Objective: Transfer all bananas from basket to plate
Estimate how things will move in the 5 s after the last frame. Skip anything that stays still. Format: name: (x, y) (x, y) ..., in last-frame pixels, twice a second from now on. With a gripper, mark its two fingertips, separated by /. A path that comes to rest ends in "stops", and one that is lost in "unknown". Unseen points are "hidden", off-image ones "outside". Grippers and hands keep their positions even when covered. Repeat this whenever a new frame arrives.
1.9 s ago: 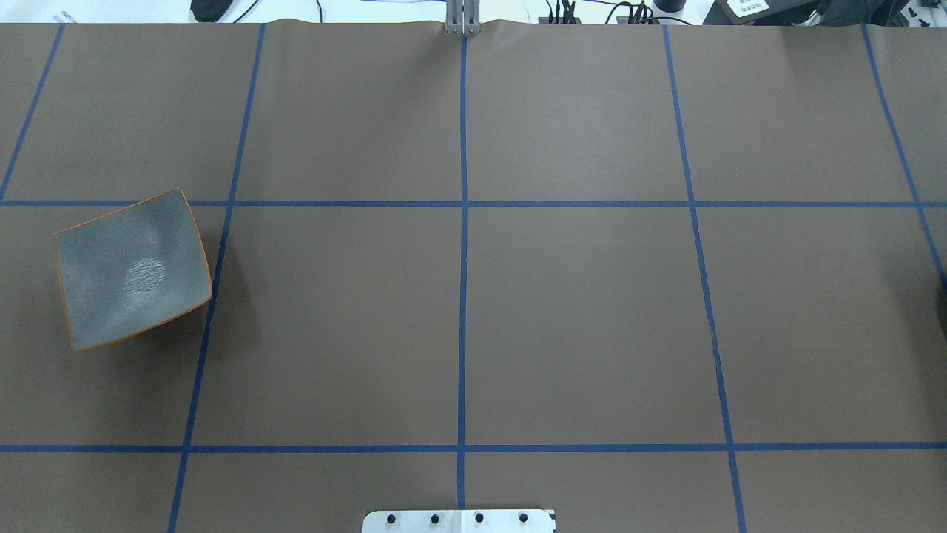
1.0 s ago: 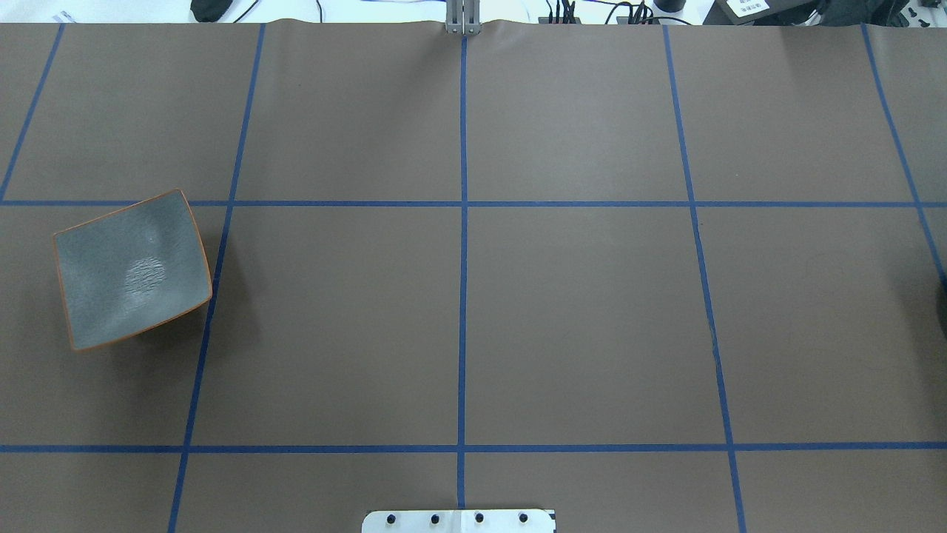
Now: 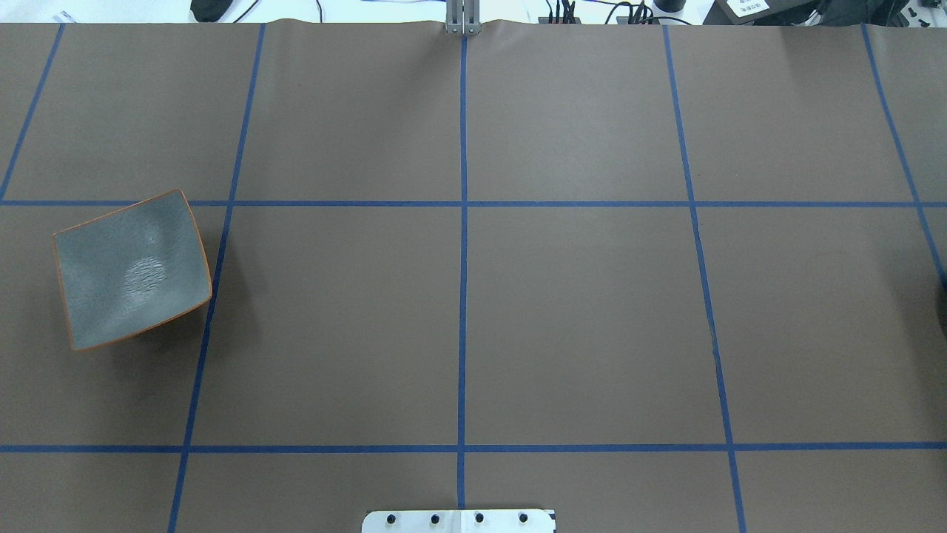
slender yellow banana: hidden hidden hidden hidden (897, 161) (757, 186) (638, 206) (582, 223) (500, 241) (476, 248) (470, 252)
robot's left gripper: outside outside outside outside outside (35, 115)/(92, 114) (196, 133)/(244, 113) (266, 142)/(307, 107) (302, 169)/(341, 128) (342, 214)/(383, 177) (397, 291)/(444, 262)
robot's right gripper: outside outside outside outside (879, 111)/(905, 115) (714, 134)/(739, 142) (613, 156)/(639, 166) (539, 182)/(565, 194) (490, 190)/(515, 207) (474, 192)/(499, 209) (468, 195)/(493, 212)

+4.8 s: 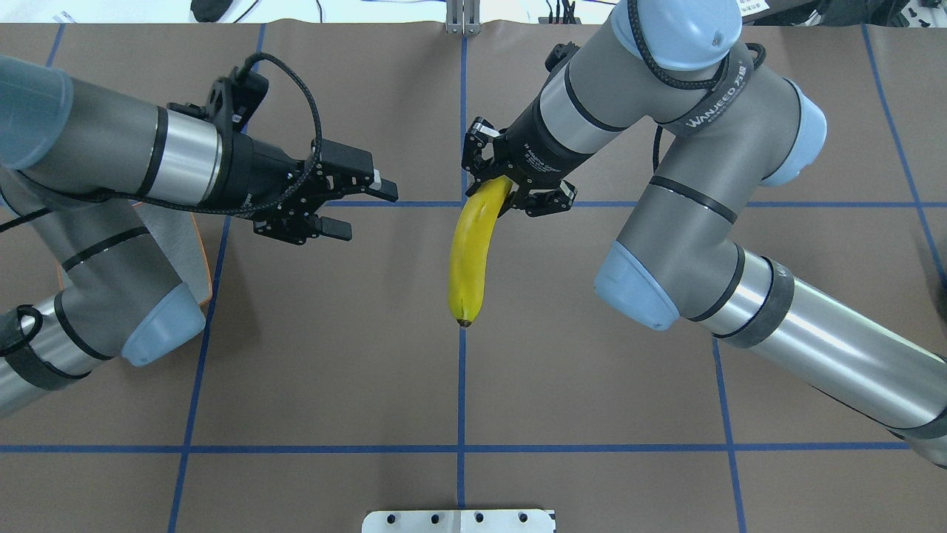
slender yellow banana: (472, 250) (467, 254) (462, 262) (460, 269) (459, 272) (461, 273) (463, 275) (463, 272) (458, 263) (420, 222) (316, 190)
robot's left gripper: (370, 254)/(414, 221) (414, 312)/(463, 285) (425, 311)/(474, 284) (434, 311)/(484, 284) (447, 319)/(491, 297) (459, 317)/(486, 304) (465, 316)/(485, 305) (466, 317)/(486, 304) (461, 315)/(481, 303) (432, 272)/(450, 258) (332, 237)/(349, 221)
robot's right gripper: (469, 194)/(494, 211) (464, 196)/(490, 213) (455, 205)/(481, 222) (453, 210)/(479, 226) (451, 211)/(477, 227) (455, 215)/(481, 231) (454, 216)/(481, 233) (442, 204)/(496, 238) (447, 190)/(507, 230) (523, 146)/(583, 190) (610, 122)/(665, 159)

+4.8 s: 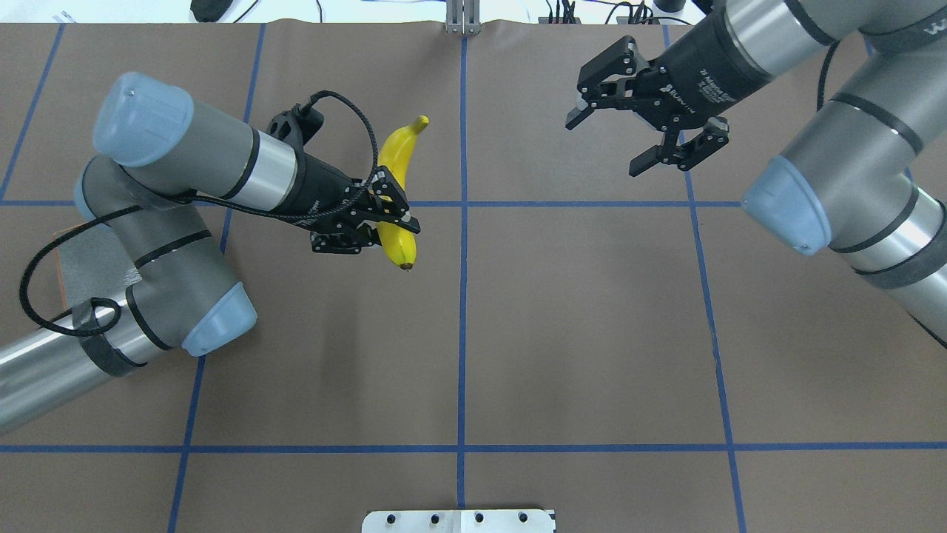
slender yellow banana: (395, 194) (227, 192) (138, 223) (128, 250) (129, 259) stops
robot's left gripper: (392, 242)/(410, 227) (242, 239)/(258, 222) (152, 274)/(169, 256) (135, 301)/(153, 284) (131, 301)/(154, 280) (78, 266)/(119, 224) (33, 173)/(71, 128) (9, 133)/(52, 94) (9, 130)/(52, 91) (13, 129)/(56, 90) (18, 126)/(61, 88)
robot's right gripper: (582, 125)/(639, 165) (627, 121)/(681, 154) (633, 123)/(687, 153) (633, 125)/(687, 154) (633, 126)/(687, 155) (639, 124)/(693, 153) (738, 126)/(790, 141) (880, 159)/(935, 158) outside outside outside

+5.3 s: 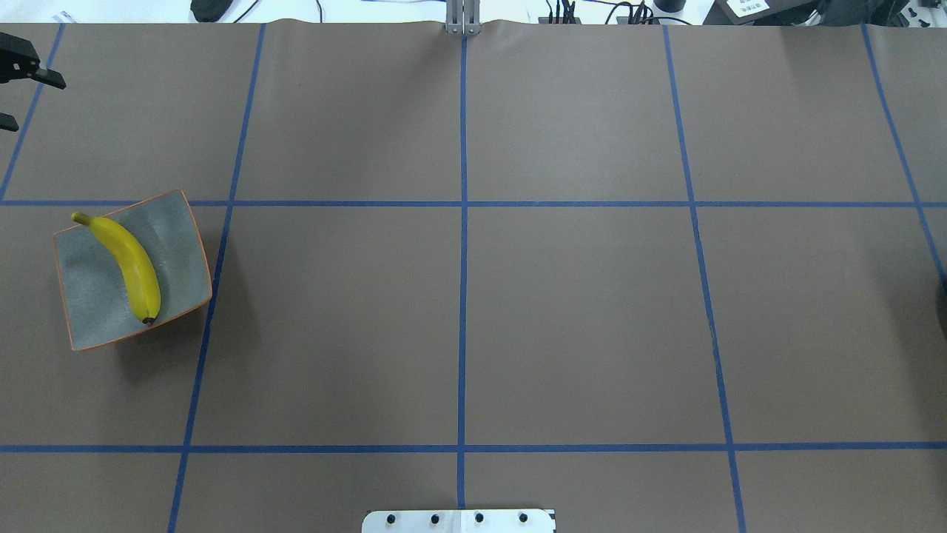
curved yellow banana: hidden hidden hidden hidden hidden hidden hidden hidden hidden (697, 113) (577, 160)
robot's left gripper: (19, 125)/(62, 86) (22, 120)/(65, 82) (24, 117)/(68, 79) (29, 110)/(72, 72) (32, 104)/(76, 66) (32, 103)/(76, 65) (31, 106)/(75, 67) (40, 108)/(83, 70) (88, 118)/(132, 84) (142, 120)/(187, 90) (231, 136)/(273, 108)
robot's right gripper: outside outside outside outside outside outside outside outside (942, 145)/outside (691, 163)/(715, 159) (532, 225)/(558, 224)

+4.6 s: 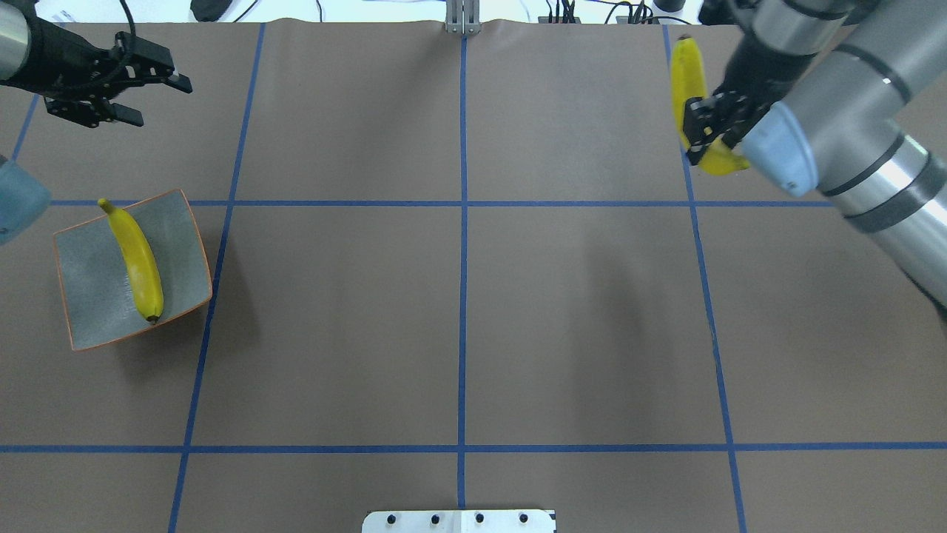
curved yellow banana: (697, 113) (542, 176) (463, 223) (456, 233) (452, 240) (449, 245) (448, 247) (448, 248) (451, 249) (455, 250) (460, 250)
robot's left gripper: (164, 122)/(209, 94) (260, 144)/(300, 114) (328, 173)/(366, 139) (376, 205)/(414, 174) (415, 223)/(456, 195) (418, 228)/(459, 201) (425, 238)/(466, 212) (434, 246)/(471, 223) (446, 244)/(469, 230) (450, 248)/(470, 235) (450, 249)/(465, 239)
robot's right gripper: (631, 181)/(656, 178) (502, 241)/(529, 241) (453, 275)/(481, 275) (445, 285)/(473, 285) (441, 293)/(469, 292) (438, 299)/(466, 298) (437, 299)/(465, 298) (437, 300)/(465, 300) (437, 301)/(465, 300) (430, 295)/(465, 296) (418, 281)/(484, 287)

